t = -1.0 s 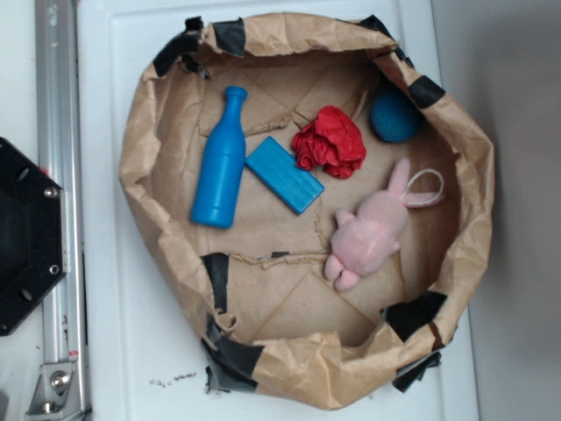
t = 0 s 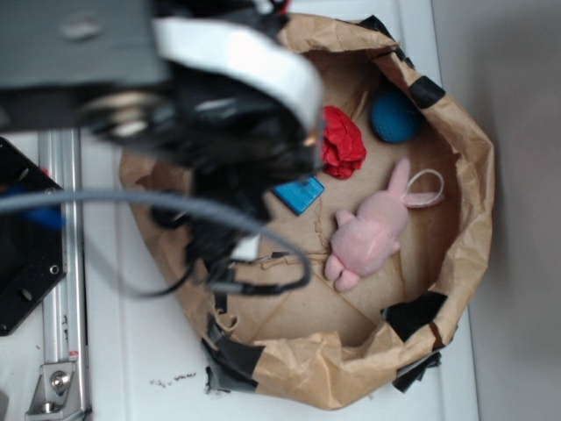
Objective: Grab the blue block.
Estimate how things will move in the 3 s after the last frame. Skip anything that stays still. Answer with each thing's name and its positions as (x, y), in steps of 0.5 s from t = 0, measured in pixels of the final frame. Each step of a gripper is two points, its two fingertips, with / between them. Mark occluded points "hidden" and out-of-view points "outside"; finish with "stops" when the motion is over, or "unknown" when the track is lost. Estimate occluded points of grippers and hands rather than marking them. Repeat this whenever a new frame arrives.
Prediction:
blue rectangular block: (284, 175) (284, 175) (284, 175) (287, 176) (296, 173) (298, 171) (282, 168)
blue plastic bottle: hidden (221, 163) (221, 163) (222, 163) (231, 165) (234, 166) (213, 162)
blue dimpled ball: (396, 116) (394, 117) (389, 119) (385, 122) (387, 122) stops
black robot gripper: (210, 156)/(286, 170) (231, 130)/(297, 138) (231, 132)/(295, 133) (246, 145)/(309, 141) (265, 163)/(326, 168) (268, 162)/(327, 173) (246, 158)/(307, 182)

